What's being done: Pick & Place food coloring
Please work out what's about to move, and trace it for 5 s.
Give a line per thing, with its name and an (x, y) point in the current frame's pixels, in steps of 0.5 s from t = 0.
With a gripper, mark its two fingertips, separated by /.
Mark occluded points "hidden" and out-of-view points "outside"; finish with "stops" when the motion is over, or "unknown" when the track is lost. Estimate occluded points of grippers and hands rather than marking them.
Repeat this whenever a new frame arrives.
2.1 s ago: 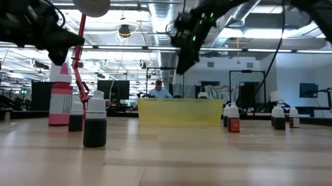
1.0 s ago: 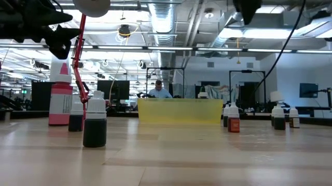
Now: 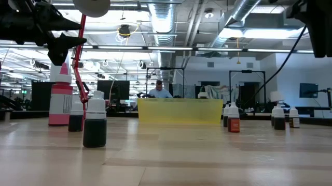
large orange food coloring bottle: hidden hidden hidden hidden hidden hidden hidden hidden (271, 68) (232, 76) (210, 72)
robot's left gripper: (86, 40)/(82, 29) (86, 44)/(82, 33) (86, 46)/(83, 36) stops
robot's right gripper: outside/(322, 58) (301, 34)/(299, 42) (329, 42)/(331, 59) outside outside outside outside outside (310, 41)/(306, 49) (232, 58)/(235, 63) (214, 53)/(217, 58)

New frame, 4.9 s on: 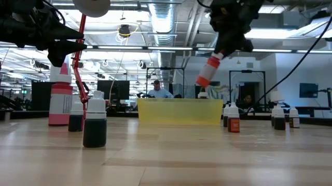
large orange food coloring bottle: (210, 69) (210, 87) (213, 101) (210, 106) (210, 107) (212, 104) stops
robot's left gripper: (87, 47)/(83, 37) (87, 47)/(83, 38) (86, 49)/(83, 40) (86, 49)/(83, 40) (86, 49)/(83, 40) (86, 49)/(83, 40) (86, 49)/(83, 40) (86, 52)/(82, 44) (83, 63)/(81, 57) (82, 45)/(75, 37) (87, 58)/(76, 47)
robot's right gripper: (216, 54)/(219, 59) (213, 73)/(217, 76) (213, 87)/(217, 88) (210, 92)/(213, 93) (209, 92)/(214, 93) (213, 84)/(218, 85) (177, 60)/(181, 66) (125, 6)/(128, 15) (93, 42)/(101, 51) (134, 17)/(138, 29) (179, 3)/(183, 12)

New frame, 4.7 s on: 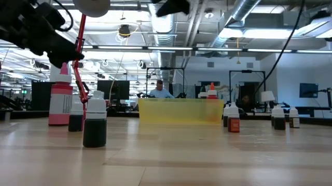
large pink food coloring bottle: (61, 98) (61, 98) (61, 98) (84, 90) (122, 77) (160, 63) (184, 87) (187, 101) (186, 106) stops
robot's left gripper: (83, 57)/(76, 48) (85, 68)/(74, 58) (75, 87)/(62, 77) (73, 85)/(68, 81) (104, 45)/(100, 42) (165, 52)/(165, 51) (189, 82)/(190, 82) (187, 90)/(190, 90) (188, 95)/(191, 95) (187, 97)/(189, 97) (186, 97)/(189, 97)
robot's right gripper: (154, 4)/(158, 16) (186, 8)/(190, 15) (189, 13)/(194, 18) (189, 13)/(194, 19) (207, 24)/(209, 27) (218, 23)/(221, 24) (223, 29)/(225, 29) (224, 31)/(227, 31) (220, 30)/(224, 30) stops

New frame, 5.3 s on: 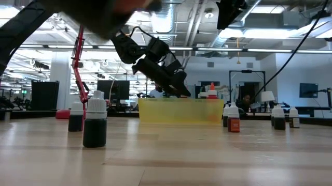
robot's left gripper: (186, 95)/(191, 95) (191, 76)/(195, 73) (160, 42)/(154, 26) (89, 59)/(82, 41) (55, 42)/(41, 23) (61, 26)/(39, 6) (67, 30)/(50, 14) (76, 31)/(64, 17) stops
robot's right gripper: (219, 30)/(222, 30) (218, 30)/(222, 30) (219, 26)/(222, 29) (218, 15)/(221, 20) (227, 37)/(226, 42) (222, 47)/(215, 51) (224, 65)/(218, 67) (225, 89)/(221, 91) (232, 103)/(226, 104) (234, 109)/(231, 109) (234, 109)/(232, 110)

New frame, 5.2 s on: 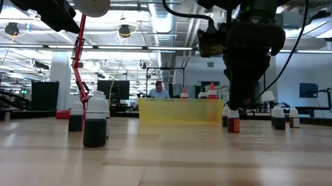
small red food coloring bottle: (233, 118) (232, 119) (231, 119) (208, 115) (180, 111) (174, 118) (173, 120) (167, 120) (158, 120) (155, 120) (155, 120)
robot's left gripper: (79, 30)/(65, 19) (79, 30)/(65, 19) (79, 30)/(65, 18) (79, 30)/(66, 18) (84, 30)/(74, 20) (84, 32)/(75, 24) (83, 36)/(74, 29) (83, 39)/(75, 33) (83, 40)/(75, 35) (106, 51)/(101, 48) (143, 96)/(140, 99)
robot's right gripper: (234, 109)/(233, 110) (233, 108)/(233, 108) (233, 108)/(233, 108) (229, 96)/(229, 96) (183, 53)/(183, 53) (175, 63)/(175, 64) (168, 94)/(175, 98) (170, 119)/(176, 118) (172, 121)/(177, 120) (204, 85)/(207, 85) (222, 45)/(222, 47)

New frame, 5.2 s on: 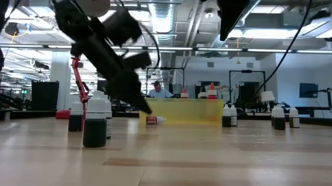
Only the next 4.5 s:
small red food coloring bottle: (155, 120) (155, 120) (149, 114) hidden hidden hidden hidden hidden hidden (163, 36)
robot's left gripper: (150, 113)/(150, 115) (153, 124)/(155, 125) (149, 113)/(149, 112) (143, 11)/(141, 6) outside outside outside outside outside (141, 21)/(138, 8)
robot's right gripper: (223, 39)/(223, 41) (223, 43)/(222, 45) (217, 45)/(217, 45) (176, 7)/(175, 7) outside outside outside outside outside (168, 31)/(169, 32)

